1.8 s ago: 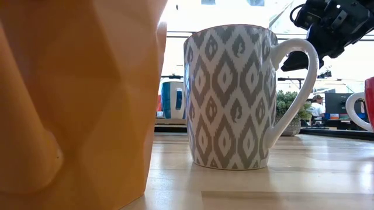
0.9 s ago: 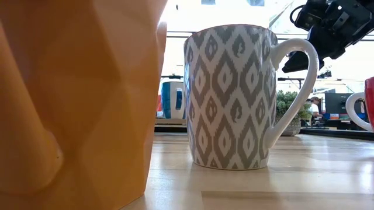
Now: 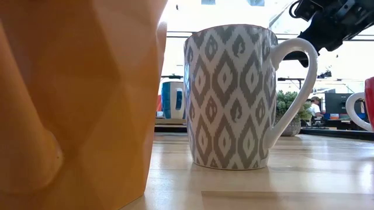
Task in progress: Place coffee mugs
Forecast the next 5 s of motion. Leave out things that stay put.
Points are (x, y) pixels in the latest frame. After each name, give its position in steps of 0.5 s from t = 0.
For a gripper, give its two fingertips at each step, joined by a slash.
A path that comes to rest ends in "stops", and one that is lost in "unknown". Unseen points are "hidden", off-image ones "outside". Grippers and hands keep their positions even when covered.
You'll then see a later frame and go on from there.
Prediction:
robot's left gripper: (105, 19)/(102, 8) (36, 8)/outside outside (8, 41)/outside outside outside outside (86, 68)/(86, 68) (124, 53)/(124, 53) (118, 72)/(118, 72) (117, 83)/(117, 83)
robot's right gripper: (281, 54)/(279, 58) (277, 46)/(276, 51) (273, 42)/(271, 50) (274, 47)/(272, 54) (275, 49)/(273, 56) stops

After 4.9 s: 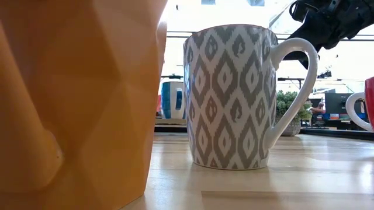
robot's left gripper: (115, 82)/(115, 82) (112, 91)/(112, 91) (112, 91)/(112, 91) (112, 91)/(113, 91) (109, 91)/(110, 91) (108, 90)/(110, 91) (110, 90)/(112, 91) (110, 73)/(112, 74) (149, 52)/(151, 50) (165, 70)/(166, 69) (168, 73)/(167, 73)

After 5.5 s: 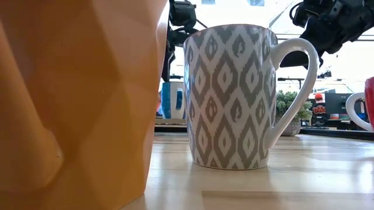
blue and white mug: (176, 100) (176, 100) (176, 100) (175, 100) (166, 101) (155, 100) (148, 99) (146, 100) hidden hidden hidden
robot's left gripper: (167, 73)/(166, 73) (171, 72)/(170, 72) (171, 85)/(169, 85) (173, 88)/(171, 88) (163, 89)/(163, 89) (152, 84)/(152, 84) (143, 87)/(142, 87) (141, 87)/(141, 87) (139, 88)/(138, 87) (140, 88)/(139, 88) (147, 79)/(145, 78)

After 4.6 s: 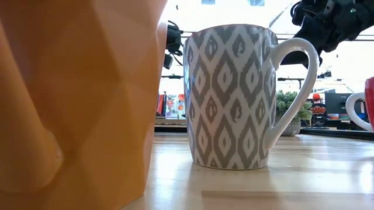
robot's left gripper: (141, 88)/(139, 88) (146, 76)/(145, 75) (150, 46)/(150, 43) outside outside (100, 33)/(98, 28) (140, 17)/(140, 13) (149, 16)/(148, 10) (148, 18)/(148, 12) stops
robot's right gripper: (276, 56)/(275, 62) (277, 57)/(276, 63) (277, 58)/(276, 64) (274, 58)/(273, 63) (272, 42)/(271, 50) (270, 36)/(268, 43) (260, 30)/(260, 36) (255, 22)/(255, 30) (295, 16)/(291, 26) (359, 40)/(352, 53) outside/(371, 73)

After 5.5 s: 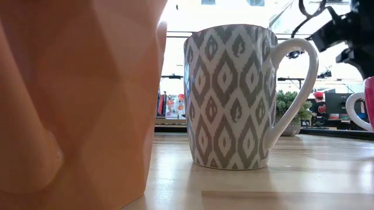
red mug with white handle: (372, 109) (373, 109) (372, 107) (355, 84) (287, 25) (228, 28) (189, 41) (182, 60) (180, 75) (177, 78) (174, 86)
robot's left gripper: (148, 18)/(147, 12) (148, 18)/(147, 12) (148, 18)/(147, 13) (144, 30)/(144, 25) (134, 29)/(133, 24) (127, 28)/(125, 23) (124, 29)/(121, 23) stops
robot's right gripper: outside outside outside (358, 97)/(358, 97) (277, 42)/(277, 42) (217, 32)/(217, 32) (190, 48)/(190, 48) (186, 70)/(186, 70) (185, 78)/(185, 78) (183, 78)/(183, 78) (179, 88)/(179, 88)

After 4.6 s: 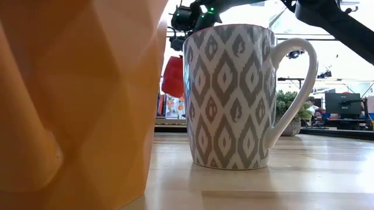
red mug with white handle: (177, 78) (174, 87) (176, 92) (178, 97) (179, 96) (179, 97) (179, 98) stops
robot's right gripper: (183, 80)/(183, 80) (179, 88)/(179, 88) (180, 89)/(180, 89) (182, 99)/(182, 99) (183, 95)/(183, 95) (185, 95)/(185, 95) (185, 96)/(185, 96) (184, 99)/(184, 99) stops

